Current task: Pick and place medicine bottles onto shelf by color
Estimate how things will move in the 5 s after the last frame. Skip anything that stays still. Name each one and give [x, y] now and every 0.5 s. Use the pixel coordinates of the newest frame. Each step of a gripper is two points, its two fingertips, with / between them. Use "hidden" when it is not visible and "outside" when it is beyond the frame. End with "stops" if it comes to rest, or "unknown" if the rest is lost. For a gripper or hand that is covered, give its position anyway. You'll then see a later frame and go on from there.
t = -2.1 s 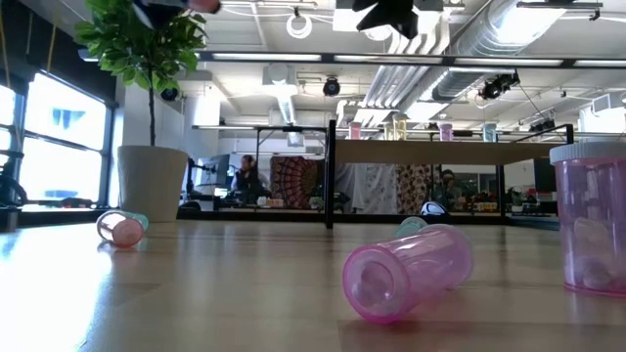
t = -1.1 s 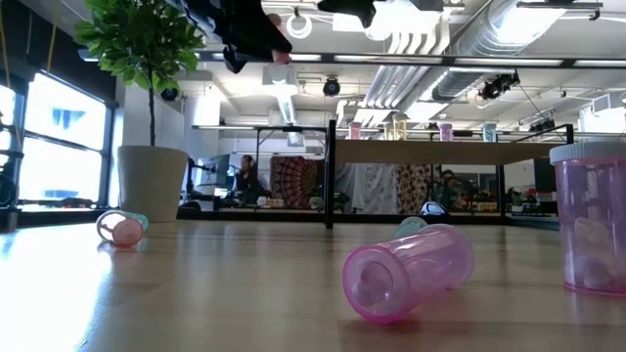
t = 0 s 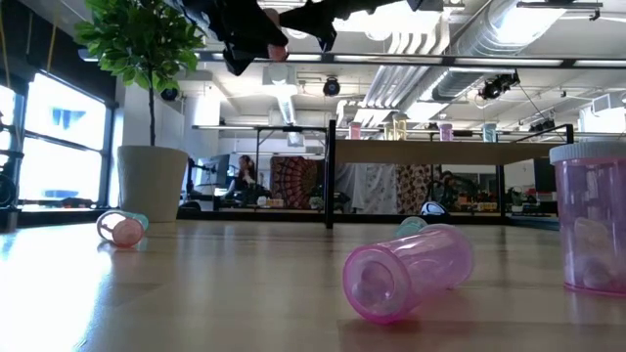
salmon-red pill bottle: [275, 35] [246, 55] [246, 72] [253, 77] [263, 71] [264, 71] [266, 75] [278, 73] [305, 60] [329, 52] [346, 69]
robot's left gripper: [287, 56]/[286, 46] [258, 80]/[253, 70] [251, 109]/[244, 99] [263, 105]/[259, 94] [274, 97]/[270, 86] [274, 97]/[270, 86] [275, 98]/[269, 84] [269, 109]/[259, 86] [288, 87]/[283, 66] [301, 70]/[299, 50] [306, 67]/[307, 50]
robot's right gripper: outside/[276, 21] [280, 19]/[282, 47] [267, 36]/[272, 68] [260, 43]/[268, 73] [260, 44]/[267, 69] [262, 49]/[266, 64] [263, 51]/[267, 66] [277, 53]/[281, 67] [308, 37]/[311, 50] [328, 26]/[330, 36] [377, 7]/[380, 13]

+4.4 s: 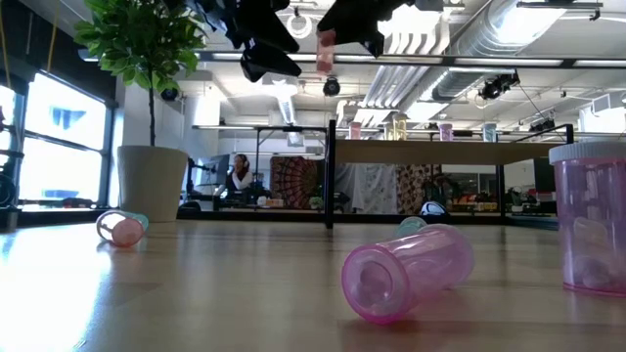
salmon-red pill bottle: [326, 49] [342, 66] [359, 83] [367, 97] [363, 107] [362, 119] [360, 126] stops
robot's left gripper: [299, 73]/[296, 53] [304, 69]/[304, 51] [307, 69]/[311, 55] [306, 71]/[311, 58] [306, 71]/[311, 58] [306, 71]/[311, 58] [306, 71]/[310, 58] [305, 71]/[310, 59] [302, 75]/[307, 63] stops
robot's right gripper: [322, 32]/[325, 42] [365, 2]/[368, 9] [372, 62]/[375, 68] [359, 94]/[363, 98] [359, 94]/[363, 97] [356, 111]/[360, 114] [355, 115]/[359, 118] [355, 116]/[361, 120] [354, 113]/[360, 117] [356, 108]/[363, 112] [367, 80]/[374, 85]

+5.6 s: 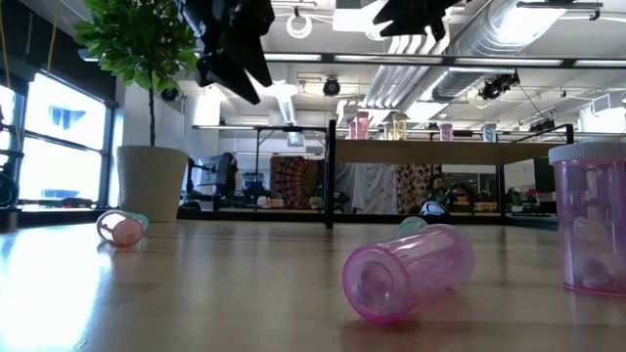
teal pill bottle: [132, 223] [132, 223] [132, 223] [132, 223] [132, 223] [132, 223] [132, 223] [137, 222] [145, 210] [189, 164] [255, 99]
robot's left gripper: [258, 101]/[268, 87] [206, 112]/[233, 101] [158, 116]/[193, 110] [124, 155]/[164, 156] [104, 182]/[147, 186] [114, 201]/[155, 204] [112, 221]/[153, 226] [127, 227]/[147, 230] [130, 221]/[146, 224] [191, 175]/[203, 176] [273, 102]/[281, 97]
robot's right gripper: [374, 26]/[380, 36] [378, 33]/[384, 38] [378, 34]/[382, 36] [379, 34]/[382, 35] [378, 32]/[381, 34] [377, 32]/[380, 34] [377, 32]/[380, 34] [377, 32]/[380, 34] [377, 32]/[380, 34] [376, 28]/[381, 35] [371, 0]/[375, 24]

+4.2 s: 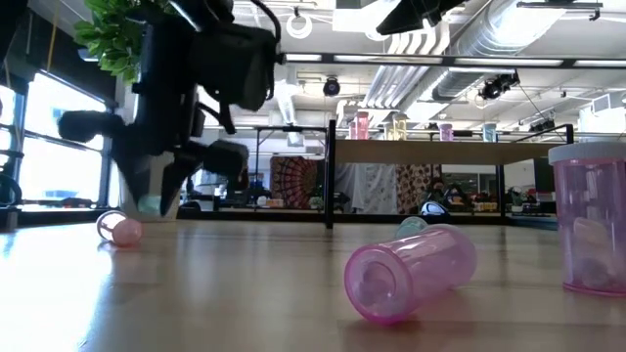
teal pill bottle: [149, 203] [215, 138] [281, 73] [335, 21] hidden hidden hidden hidden hidden [378, 16] [433, 47]
robot's left gripper: [146, 206]/[161, 209] [224, 148]/[234, 146] [307, 71]/[312, 64] [353, 13]/[357, 2] outside outside outside outside [351, 7]/outside outside [342, 12]/[353, 3]
robot's right gripper: [377, 32]/[381, 34] [373, 21]/[378, 33] outside/[374, 16] outside outside outside outside outside outside outside/[370, 10] [423, 32]/[430, 37]

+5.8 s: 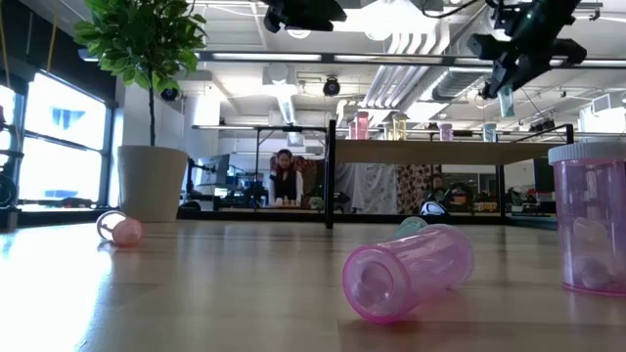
teal pill bottle: [506, 100] [509, 119] [506, 125] [505, 129] [506, 130] [507, 130] [509, 132] stops
robot's left gripper: [334, 27]/[346, 20] [334, 27]/[346, 20] [334, 27]/[346, 20] [334, 27]/[346, 20] [334, 27]/[346, 21] [334, 27]/[346, 21] [334, 27]/[346, 21] [334, 27]/[346, 21] [331, 36]/[342, 31] stops
robot's right gripper: [494, 93]/[504, 93] [498, 110]/[508, 110] [504, 120]/[515, 119] [493, 124]/[504, 124] [495, 124]/[506, 123] [494, 126]/[510, 125] [493, 125]/[512, 124] [489, 112]/[507, 113] [505, 99]/[526, 102] [515, 116]/[538, 118] [513, 124]/[536, 127]

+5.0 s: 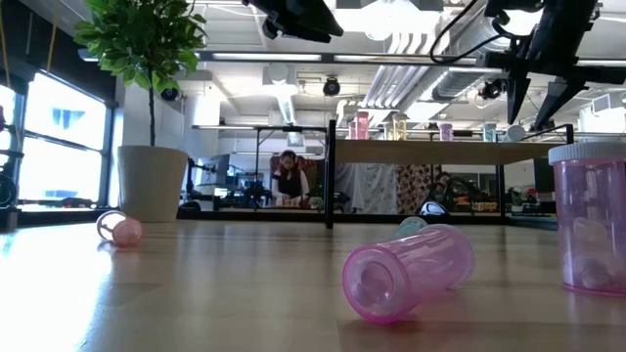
robot's left gripper: [330, 39]/[341, 34] [328, 42]/[339, 39] [328, 43]/[338, 39] [326, 40]/[337, 36] [319, 43]/[331, 41] [318, 46]/[330, 45] stops
robot's right gripper: [513, 124]/[536, 127] [522, 113]/[547, 119] [503, 72]/[524, 80] [515, 87]/[538, 93] [513, 97]/[536, 101] [519, 108]/[551, 110] [505, 125]/[541, 128] [504, 134]/[539, 139] [503, 131]/[529, 136] [507, 134]/[529, 138] [509, 135]/[528, 138]

